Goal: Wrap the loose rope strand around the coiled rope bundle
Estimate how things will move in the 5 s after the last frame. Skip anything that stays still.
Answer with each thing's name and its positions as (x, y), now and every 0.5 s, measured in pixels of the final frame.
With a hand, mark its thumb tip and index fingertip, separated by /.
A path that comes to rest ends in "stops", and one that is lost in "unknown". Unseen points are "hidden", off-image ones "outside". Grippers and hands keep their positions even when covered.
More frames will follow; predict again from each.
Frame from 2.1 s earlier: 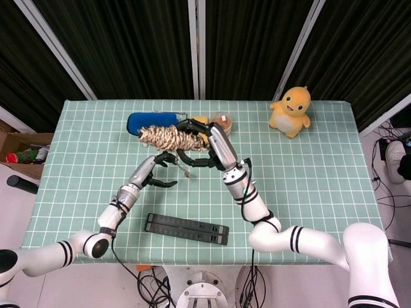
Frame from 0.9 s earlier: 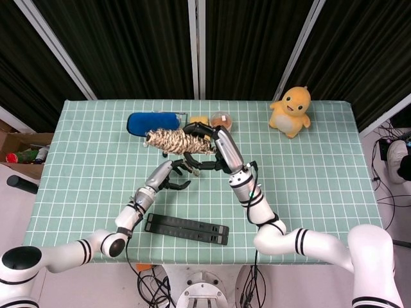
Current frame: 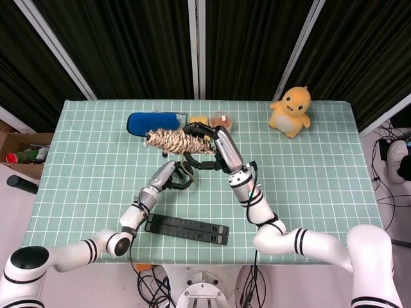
coiled rope bundle: (179, 142) (180, 141) (192, 135) (206, 125) (201, 125) (187, 135) (179, 139) (173, 147) (167, 161) (167, 175) (170, 177)
left robot hand: (191, 180)/(193, 175) (191, 180)/(190, 177) (166, 179)/(165, 176) (131, 183)/(129, 179) (121, 191)/(119, 187) (113, 181)/(110, 176) (131, 167)/(129, 162) (158, 148)/(155, 141) (181, 124)/(178, 118) (171, 100)/(167, 94) (147, 91)/(144, 85)
right robot hand: (185, 153)/(183, 131) (186, 152)/(185, 130) (199, 146)/(198, 124) (213, 137)/(214, 116) (207, 135)/(208, 116) (193, 144)/(192, 126) (184, 148)/(184, 131) (177, 156)/(178, 138) (174, 171)/(175, 151) (174, 184)/(169, 165) (178, 186)/(174, 167)

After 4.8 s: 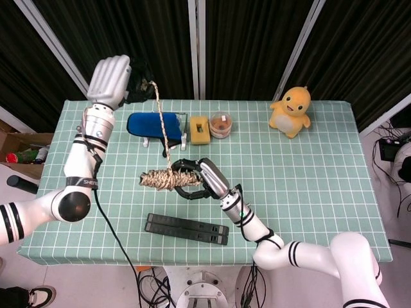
coiled rope bundle: (169, 178) (173, 175) (179, 164) (187, 154) (193, 145) (195, 138) (196, 131) (192, 124) (183, 126) (174, 133) (170, 140)
left robot hand: (153, 88)/(149, 82) (139, 95)/(136, 90) (141, 129)/(139, 124) (142, 141)/(140, 136) (145, 150)/(143, 145) (146, 151)/(143, 147) (144, 151)/(141, 146) (144, 151)/(142, 146) (148, 155)/(146, 149) (144, 145)/(143, 139) (148, 136)/(150, 128)
right robot hand: (176, 187)/(172, 167) (180, 184)/(176, 166) (186, 175)/(183, 154) (193, 166)/(191, 145) (199, 157)/(198, 136) (201, 150)/(202, 130) (201, 143)/(203, 123) (197, 135)/(199, 117) (187, 135)/(189, 119) (178, 142)/(179, 126) (171, 148)/(171, 132)

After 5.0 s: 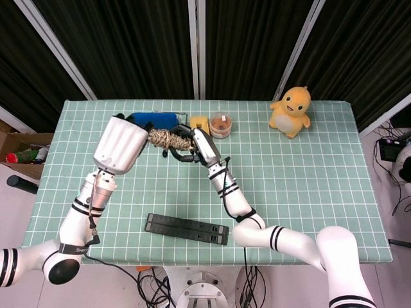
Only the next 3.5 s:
coiled rope bundle: (170, 140) (169, 144) (169, 149) (168, 153) (168, 156) (169, 156) (171, 155) (171, 153)
left robot hand: (148, 136)/(150, 128) (156, 130)/(159, 118) (165, 128)/(169, 114) (172, 129)/(178, 115) (172, 124)/(179, 111) (166, 121)/(173, 108) (165, 121)/(174, 108) (154, 128)/(170, 105)
right robot hand: (171, 148)/(171, 132) (172, 152)/(172, 135) (173, 157)/(172, 139) (173, 161)/(170, 142) (174, 164)/(170, 144) (176, 164)/(172, 145) stops

